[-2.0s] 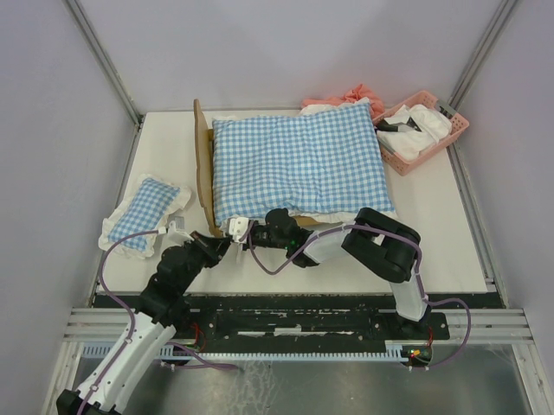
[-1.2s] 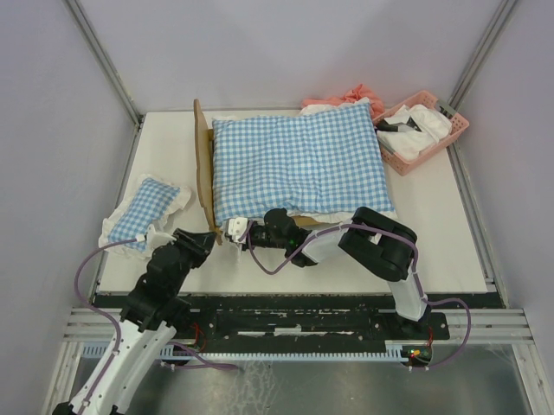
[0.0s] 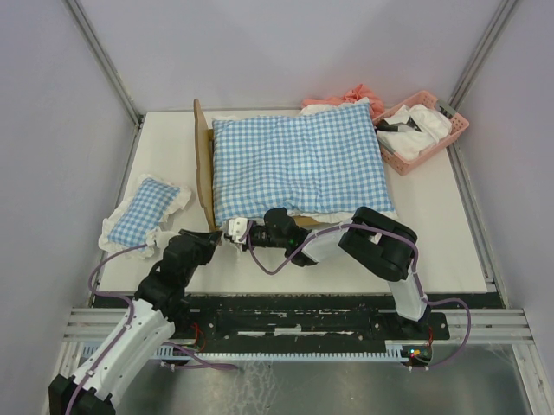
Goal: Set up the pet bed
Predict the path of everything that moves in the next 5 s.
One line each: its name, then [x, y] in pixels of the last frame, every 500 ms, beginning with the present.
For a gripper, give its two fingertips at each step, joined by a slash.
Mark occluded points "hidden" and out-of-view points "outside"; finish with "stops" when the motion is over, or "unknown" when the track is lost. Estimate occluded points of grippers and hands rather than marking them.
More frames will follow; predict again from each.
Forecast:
robot's left gripper: [218, 235]/[218, 233] [218, 234]/[218, 234] [217, 234]/[217, 234] [214, 235]/[214, 235] [212, 238]/[213, 235] [208, 243]/[211, 239] [204, 246]/[208, 241] [204, 248]/[208, 242] [205, 251]/[209, 245] [204, 249]/[208, 243] [213, 250]/[216, 245]
robot's right gripper: [221, 237]/[221, 237] [222, 237]/[222, 235] [223, 238]/[223, 234] [224, 238]/[224, 238] [232, 243]/[232, 241] [238, 248]/[243, 244] [239, 243]/[246, 241] [239, 248]/[244, 246] [233, 250]/[241, 247] [238, 249]/[238, 249] [227, 239]/[227, 239]

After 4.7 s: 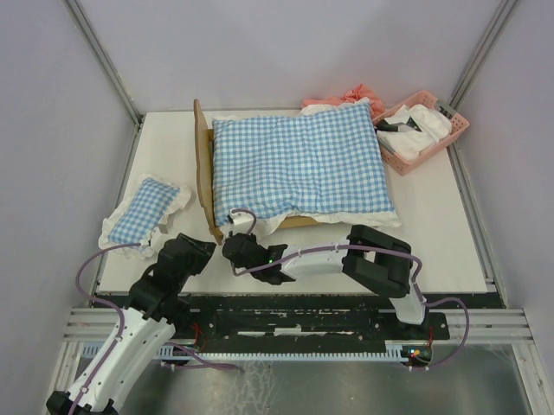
robot's left gripper: [208, 250]/[212, 244] [219, 252]/[222, 248] [226, 246]/[229, 242] [230, 245]/[234, 241] [231, 243]/[235, 240] [225, 254]/[229, 250] [227, 254]/[234, 251] [227, 253]/[234, 251] [230, 248]/[236, 246] [226, 249]/[232, 247] [221, 247]/[227, 245]
robot's right gripper: [232, 248]/[232, 248] [230, 236]/[230, 236] [233, 236]/[233, 236] [233, 236]/[233, 236] [230, 236]/[230, 236] [245, 235]/[247, 235] [265, 227]/[270, 226] [270, 226]/[275, 225] [274, 228]/[278, 226] [270, 231]/[274, 227] [260, 230]/[263, 227]

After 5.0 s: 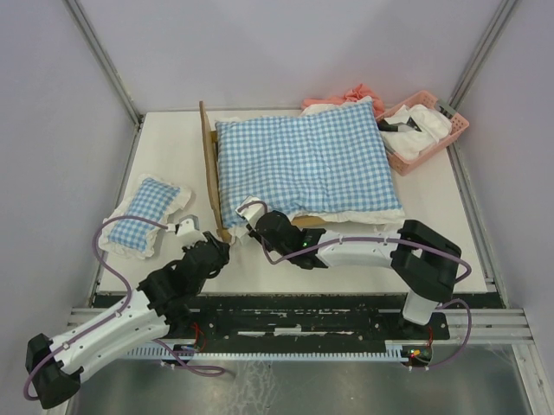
robot's left gripper: [221, 247]/[227, 245] [226, 251]/[232, 249] [230, 253]/[236, 251] [232, 252]/[232, 252] [228, 248]/[228, 248] [226, 251]/[231, 249] [228, 254]/[235, 253] [231, 249]/[231, 249] [221, 241]/[221, 241] [218, 240]/[218, 240] [217, 244]/[217, 244]
robot's right gripper: [260, 230]/[263, 227] [254, 225]/[257, 222] [252, 225]/[256, 222] [253, 225]/[258, 222] [255, 231]/[260, 231] [253, 235]/[259, 236] [259, 235]/[264, 236] [259, 236]/[264, 237] [241, 234]/[248, 237] [234, 236]/[240, 240] [234, 236]/[240, 240]

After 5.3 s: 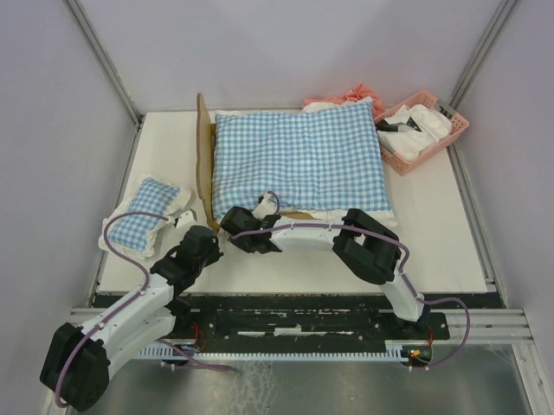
robot's left gripper: [216, 247]/[216, 247] [216, 249]/[216, 249] [216, 247]/[216, 247] [219, 247]/[219, 247] [217, 245]/[217, 245] [218, 246]/[218, 246] [219, 246]/[219, 246] [220, 247]/[220, 247] [217, 240]/[220, 238] [220, 225]/[222, 225] [226, 226]/[229, 226]
robot's right gripper: [234, 237]/[239, 240] [235, 237]/[239, 239] [239, 242]/[244, 241] [237, 250]/[238, 244] [238, 243]/[237, 236] [235, 244]/[233, 237] [235, 239]/[235, 239] [246, 240]/[246, 240] [247, 237]/[247, 237] [243, 236]/[243, 236] [242, 237]/[242, 237]

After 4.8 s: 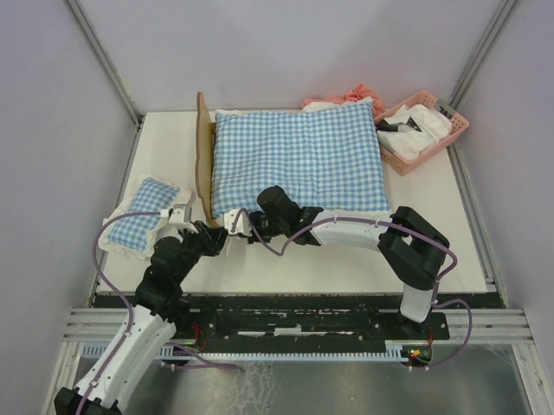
robot's left gripper: [225, 228]/[228, 228] [230, 223]/[232, 224] [241, 234]/[242, 234] [241, 238]/[242, 241] [240, 233]/[242, 236] [242, 235]/[242, 235] [242, 235]/[242, 235] [240, 235]/[240, 235] [240, 230]/[240, 230] stops
robot's right gripper: [242, 235]/[242, 235] [243, 238]/[243, 238] [243, 236]/[243, 236] [242, 232]/[242, 232] [242, 233]/[242, 233] [241, 233]/[241, 233] [241, 233]/[240, 231] [245, 235]/[245, 228] [243, 228]/[244, 220] [242, 236]/[243, 228] [238, 235]/[239, 230]

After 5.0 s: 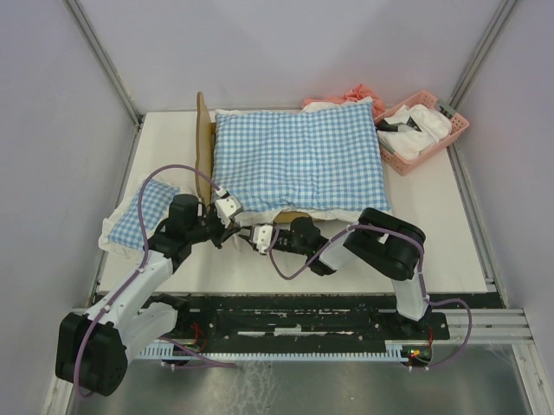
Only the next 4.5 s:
robot's left gripper: [241, 228]/[241, 228] [242, 228]/[242, 228] [241, 227]/[241, 227] [237, 222]/[239, 225] [218, 222]/[223, 221] [219, 238]/[222, 237] [226, 236]/[230, 234] [226, 229]/[232, 226] [229, 230]/[230, 230] [226, 218]/[226, 218]
robot's right gripper: [238, 236]/[239, 229] [237, 234]/[238, 232] [236, 233]/[237, 228] [237, 232]/[237, 232] [240, 238]/[240, 238] [242, 241]/[242, 241] [242, 241]/[242, 241] [241, 241]/[241, 241] [241, 241]/[241, 241] [236, 238]/[236, 238]

